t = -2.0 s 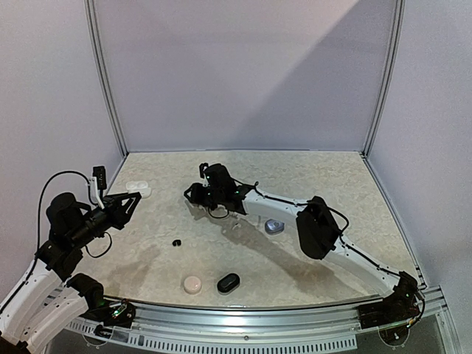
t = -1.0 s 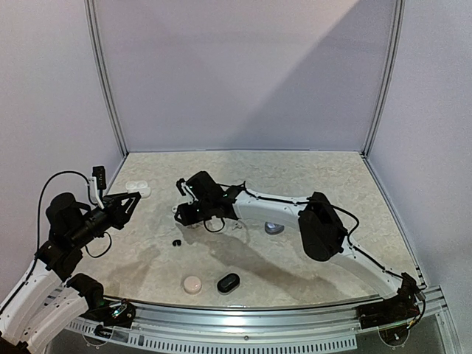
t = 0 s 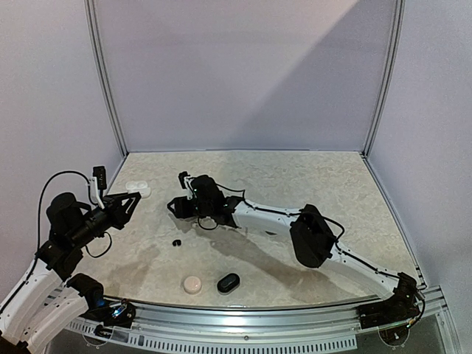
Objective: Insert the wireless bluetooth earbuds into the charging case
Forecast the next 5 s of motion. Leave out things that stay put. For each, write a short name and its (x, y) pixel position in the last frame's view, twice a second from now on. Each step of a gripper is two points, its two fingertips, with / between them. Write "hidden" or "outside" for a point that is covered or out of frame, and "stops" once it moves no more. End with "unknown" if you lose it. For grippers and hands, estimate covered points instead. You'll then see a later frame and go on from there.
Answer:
white earbud: hidden hidden hidden (164, 218) (164, 218) (164, 218) (165, 222) (166, 225) hidden (209, 236) (209, 236)
robot's right gripper: (169, 206)/(180, 204) (168, 212)/(175, 210) (164, 223)/(170, 221) (165, 219)/(173, 213) (163, 222)/(168, 216) (164, 220)/(167, 217) (166, 221)/(168, 219) (165, 219)/(166, 217) (199, 229)/(200, 227) (219, 245)/(219, 245) (208, 224)/(211, 219)

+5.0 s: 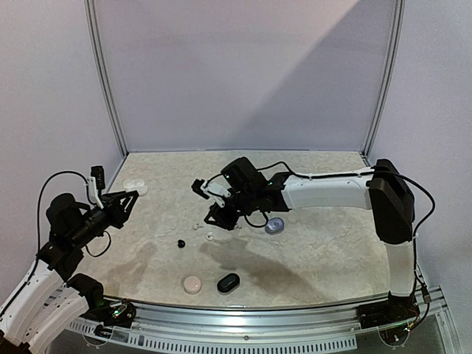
white charging case: (135, 187) (145, 195) (145, 203) (148, 219) (150, 227) (150, 226) stops
robot's left gripper: (132, 192)/(136, 193) (141, 198)/(144, 203) (136, 205)/(138, 212) (141, 225)/(142, 235) (143, 229)/(143, 239) (143, 228)/(143, 237) (144, 226)/(144, 236) stops
robot's right gripper: (207, 222)/(211, 215) (213, 220)/(228, 208) (202, 232)/(209, 226) (207, 239)/(214, 235) (201, 235)/(205, 232) (204, 239)/(208, 236) (208, 233)/(212, 231) (213, 230)/(215, 229) (226, 237)/(228, 236) (228, 238)/(232, 236) (229, 236)/(232, 234)

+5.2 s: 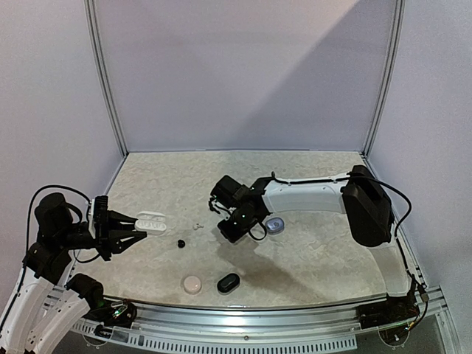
white charging case: (150, 223) (152, 223) (157, 225) (161, 229) (162, 225) (162, 220) (162, 218) (162, 220) (162, 220) (163, 219) (163, 216)
white earbud: hidden hidden hidden (190, 195) (178, 208) (172, 220) stops
robot's left gripper: (144, 224)/(145, 234) (145, 224)/(145, 234) (151, 226)/(150, 236) (155, 228)/(154, 239) (157, 225)/(156, 237) (156, 219)/(156, 230) (156, 216)/(156, 228) (156, 220)/(156, 231) (157, 220)/(156, 231) (157, 218)/(157, 229) (157, 215)/(157, 225)
robot's right gripper: (229, 235)/(231, 233) (230, 234)/(230, 233) (223, 189)/(223, 188) (193, 198)/(193, 197) (183, 210)/(183, 209) (175, 225)/(174, 223) (172, 224)/(171, 222) (173, 220)/(173, 219) (174, 222)/(174, 220) (173, 225)/(173, 221) (175, 225)/(174, 215)

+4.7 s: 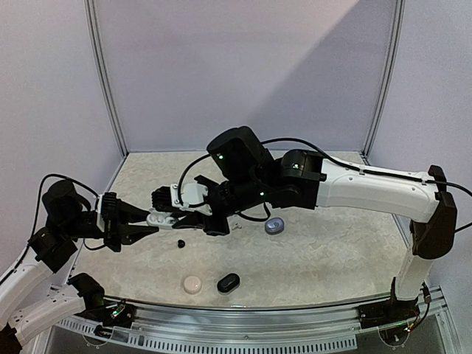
white charging case: (163, 219) (164, 213) (161, 207) (159, 216) (161, 234) stops
white earbud: (169, 221) (171, 214) (167, 208) (165, 218) (168, 237) stops
white earbud: hidden (233, 213) (233, 213) (233, 213) (233, 213) (233, 213) (231, 215) (226, 220) (226, 220) (226, 220) hidden
robot's left gripper: (157, 217)/(157, 228) (158, 212)/(159, 221) (154, 206)/(156, 214) (152, 213)/(153, 222) (155, 234)/(154, 245) stops
robot's right gripper: (174, 228)/(173, 218) (183, 217)/(183, 205) (217, 140)/(221, 134) (229, 185)/(232, 182) (234, 198)/(237, 196) (238, 204)/(240, 202) (234, 211)/(235, 209) (230, 220)/(233, 217) (228, 223)/(231, 220) (234, 219)/(233, 210) (224, 224)/(223, 206)

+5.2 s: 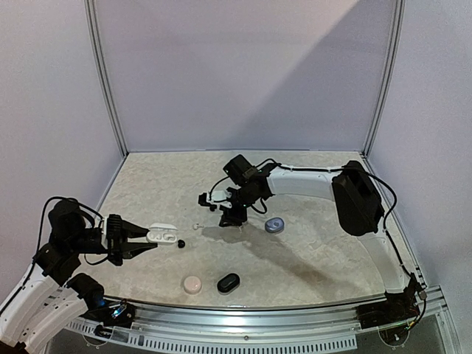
white charging case: (162, 234) (162, 234) (162, 233) (160, 230) (158, 226) stops
white earbud: (169, 237) (169, 237) (168, 236) (167, 232) (165, 228) stops
white earbud: hidden hidden (227, 218) (240, 217) (263, 235) (273, 248) hidden hidden hidden hidden hidden
robot's left gripper: (156, 234)/(156, 244) (156, 233)/(156, 244) (156, 233)/(156, 244) (155, 230)/(155, 241) (152, 227)/(152, 237) stops
robot's right gripper: (221, 226)/(222, 210) (223, 225)/(225, 215) (223, 222)/(224, 217) (231, 210)/(234, 206) (270, 245)/(275, 243) (262, 241)/(275, 238) (263, 241)/(266, 225) (278, 253)/(274, 245) (280, 253)/(275, 247) (274, 249)/(270, 244) (264, 241)/(262, 237)

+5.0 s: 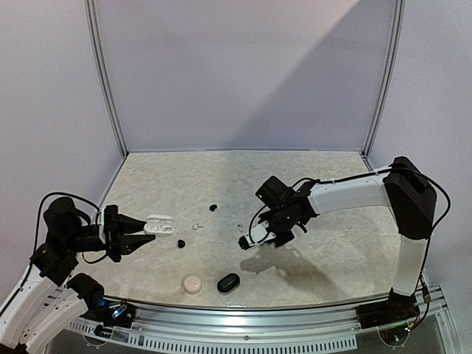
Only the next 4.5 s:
white charging case: (159, 226) (159, 227) (161, 231) (165, 230) (171, 229) (173, 230) (173, 230) (173, 230) (172, 228) (171, 226)
white earbud: (166, 228) (166, 229) (168, 234) (170, 234) hidden hidden hidden hidden hidden (177, 228)
white earbud: hidden hidden (223, 198) (167, 201) (163, 226) stops
robot's left gripper: (153, 226)/(154, 236) (153, 227)/(154, 237) (155, 233)/(155, 244) (159, 229)/(159, 239) (166, 227)/(166, 237) (167, 229)/(167, 239) (167, 229)/(167, 240) (167, 229)/(168, 239) (167, 225)/(168, 235) (165, 224)/(166, 235)
robot's right gripper: (264, 241)/(262, 237) (257, 231)/(257, 229) (226, 191)/(226, 190) (168, 212)/(168, 211) (168, 229)/(168, 228) (170, 231)/(170, 230) (171, 232)/(171, 230) (172, 234)/(171, 227) (169, 233)/(168, 223) (169, 179)/(172, 171)

